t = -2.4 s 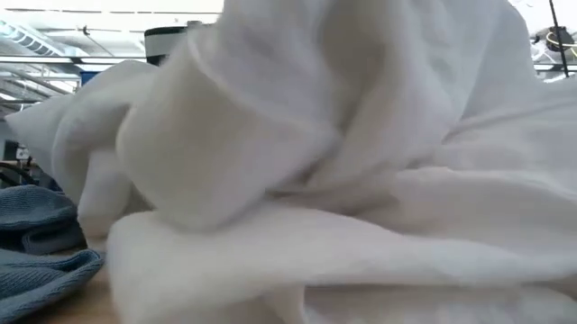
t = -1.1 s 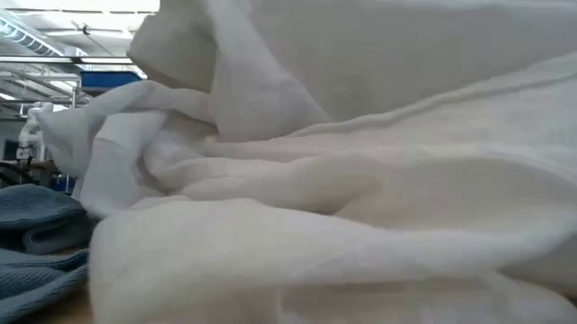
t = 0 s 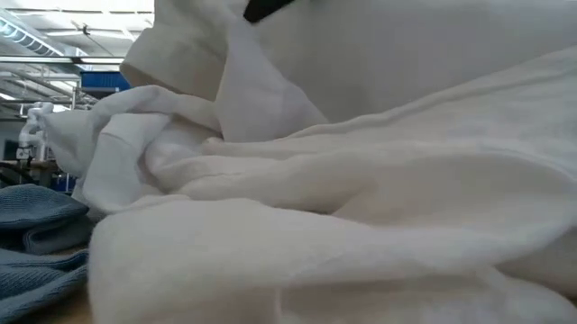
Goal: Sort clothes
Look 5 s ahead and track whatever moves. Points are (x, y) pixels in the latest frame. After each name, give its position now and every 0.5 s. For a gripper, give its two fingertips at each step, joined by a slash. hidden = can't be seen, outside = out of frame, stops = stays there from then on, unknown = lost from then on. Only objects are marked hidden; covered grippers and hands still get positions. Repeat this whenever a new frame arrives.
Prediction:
white shirt: (338, 171) (338, 184) (338, 157) (347, 99) (302, 100) (305, 121) (295, 151) (293, 159) (293, 161) (296, 166) (303, 176)
rolled grey socks: hidden hidden hidden (505, 218) (477, 216) hidden hidden hidden hidden hidden hidden
black robot gripper: (249, 22)/(261, 20) (278, 126)/(302, 128) outside outside outside outside outside outside outside (275, 81)/(288, 81) (272, 108)/(288, 108)

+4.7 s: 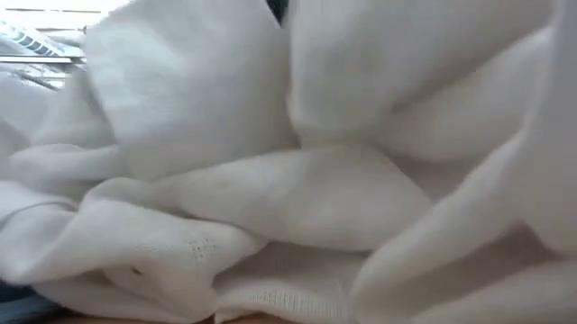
white shirt: (298, 169) (307, 180) (320, 159) (334, 138) (350, 91) (370, 2) (364, 4) (305, 10) (263, 19) (261, 39) hidden
black robot gripper: (275, 81)/(288, 81) (270, 126)/(288, 126) outside outside outside outside outside outside outside (311, 56)/(320, 56) (306, 90)/(315, 90)

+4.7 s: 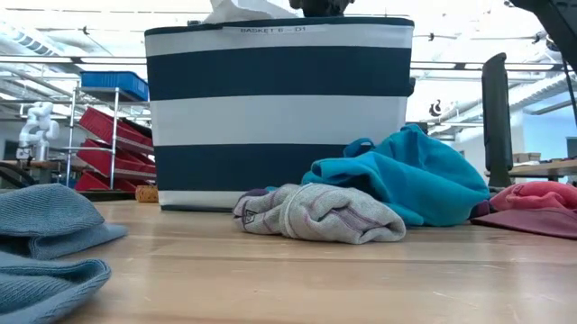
turquoise shorts: (403, 182) (403, 182) (403, 182) (403, 182) (403, 182) (403, 182) (403, 182) (401, 183) (392, 186) (383, 190) (381, 183)
rolled grey socks: (321, 214) (321, 214) (321, 214) (321, 214) (321, 214) (321, 214) (321, 214) (321, 214) (318, 214) (316, 214) (263, 216)
black robot gripper: (311, 56)/(320, 56) (302, 112)/(311, 112) (284, 148)/(316, 153) (274, 50)/(313, 61) outside outside outside (482, 103)/(492, 100) (458, 151)/(470, 150) (435, 198)/(448, 200) (430, 154)/(445, 162)

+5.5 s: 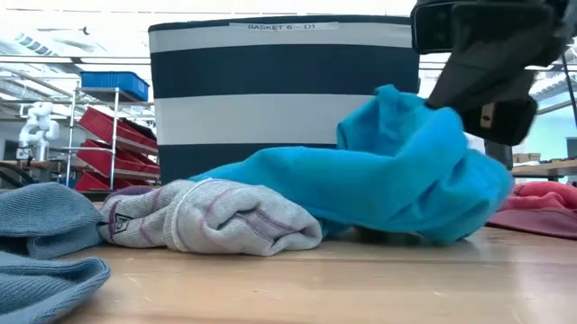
turquoise shorts: (379, 176) (377, 183) (375, 190) (374, 193) (374, 193) (374, 193) (373, 193) (371, 196) (368, 200) (320, 167) (261, 126)
black robot gripper: (426, 110)/(442, 124) (426, 87)/(438, 114) (426, 64)/(434, 103) (453, 75)/(462, 112) (489, 117)/(502, 144) (473, 116)/(487, 143) (474, 193)/(487, 195) (471, 218)/(484, 215) (465, 225)/(477, 222) outside outside

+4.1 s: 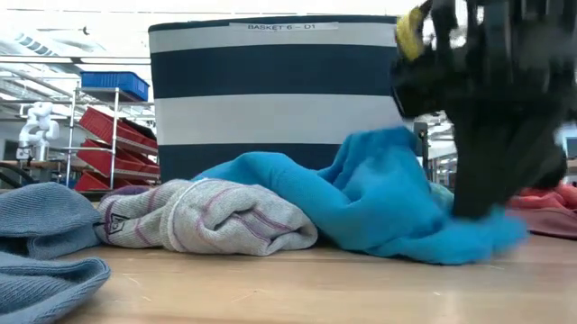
turquoise shorts: (368, 201) (308, 159) (249, 117) (218, 100) (206, 98) (197, 98) (194, 101) (180, 89) (167, 76) (170, 83) (173, 99)
rolled grey socks: (206, 218) (206, 218) (206, 218) (206, 218) (206, 218) (206, 218) (206, 218) (185, 225) (164, 232) stops
black robot gripper: (463, 227)/(476, 223) outside outside outside outside outside (352, 20)/(358, 30) (340, 11)/(365, 24) (328, 2)/(372, 19) (299, 26)/(354, 48) (281, 64)/(339, 76)

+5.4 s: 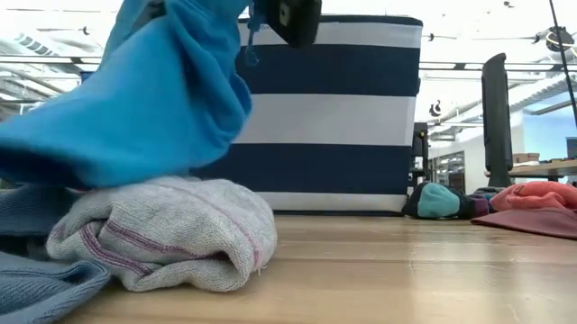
turquoise shorts: (144, 106) (171, 101) (170, 94) (168, 91) (163, 94) (159, 97) (168, 100) (181, 103) (194, 106) hidden hidden
black robot gripper: (252, 20)/(299, 47) (254, 4)/(315, 41) (250, 3)/(331, 34) (248, 3)/(341, 29) outside outside outside outside (320, 14)/(334, 14) outside outside

